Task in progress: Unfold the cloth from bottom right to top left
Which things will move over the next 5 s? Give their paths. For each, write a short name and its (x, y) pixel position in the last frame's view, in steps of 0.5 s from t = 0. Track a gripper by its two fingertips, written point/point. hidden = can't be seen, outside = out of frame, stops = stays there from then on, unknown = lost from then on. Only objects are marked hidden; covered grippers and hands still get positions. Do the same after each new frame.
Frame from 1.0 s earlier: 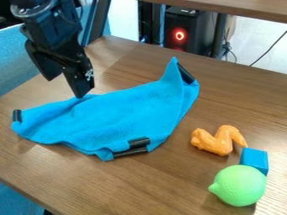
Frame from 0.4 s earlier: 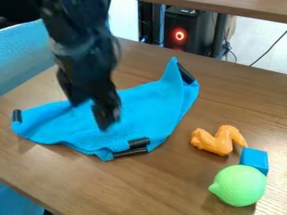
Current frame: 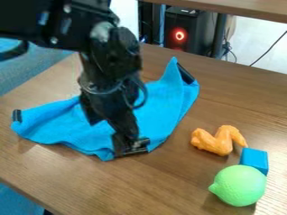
blue cloth: (116, 114) (116, 114) (116, 114) (116, 114) (116, 114) (116, 114) (116, 114) (116, 114) (115, 113) (114, 113) (113, 108)
black robot gripper: (92, 125)/(118, 155) (107, 129)/(133, 158) (114, 128)/(139, 157) (123, 133)/(133, 143) (121, 131)/(132, 141) (118, 127)/(135, 143) (115, 125)/(142, 150) (118, 131)/(141, 153) (127, 145)/(132, 148) (121, 122)/(126, 124) (113, 90)/(117, 92)

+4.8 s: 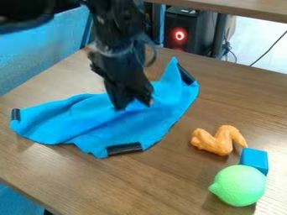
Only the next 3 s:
blue cloth: (114, 112) (112, 102) (107, 97) (104, 96) (100, 92) stops
black robot gripper: (117, 108)/(122, 110) (106, 64)/(111, 66) (92, 42)/(97, 44) (85, 46)/(90, 47) (78, 36)/(83, 37) (78, 30)/(82, 31) (78, 33)/(83, 35)

